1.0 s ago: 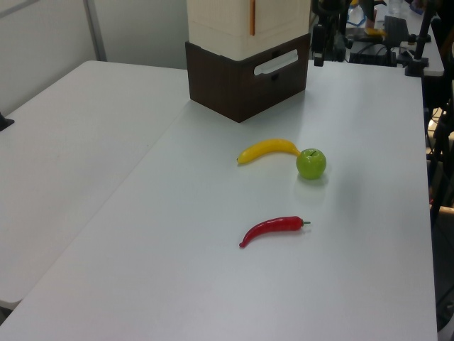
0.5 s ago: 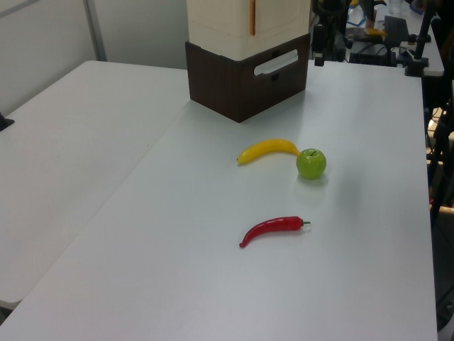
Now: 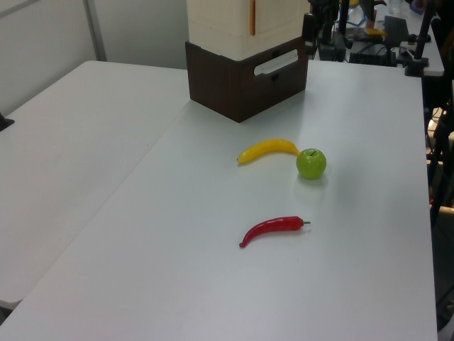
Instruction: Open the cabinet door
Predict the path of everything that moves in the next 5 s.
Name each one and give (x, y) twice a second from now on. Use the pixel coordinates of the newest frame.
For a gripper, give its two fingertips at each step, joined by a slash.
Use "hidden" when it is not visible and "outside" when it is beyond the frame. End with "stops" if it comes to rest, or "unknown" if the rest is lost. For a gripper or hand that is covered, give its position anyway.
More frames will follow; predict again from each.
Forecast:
gripper: (327, 40)/(312, 54) (307, 19)/(286, 29) (286, 14)/(266, 21) (270, 17)/(253, 25) (263, 18)/(251, 25) (263, 20)/(252, 26) (259, 22)/(254, 24) (258, 21)/(255, 23) (259, 22)/(256, 23) (269, 24)/(265, 26) (290, 9)/(270, 16)

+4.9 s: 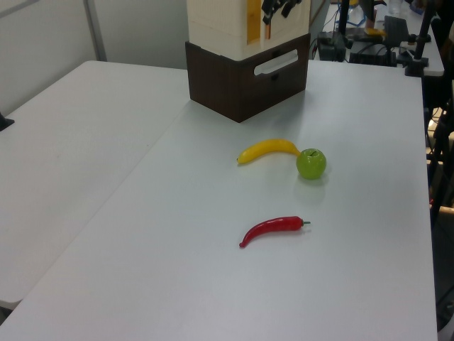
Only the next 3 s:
cream cabinet door with orange handle: (283, 16) (285, 16) (286, 16) (295, 17) (314, 17) (334, 15) (344, 12)
gripper: (286, 16)/(269, 22) outside outside outside/(262, 3) outside/(303, 9) outside/(312, 13) (306, 35)/(295, 49)

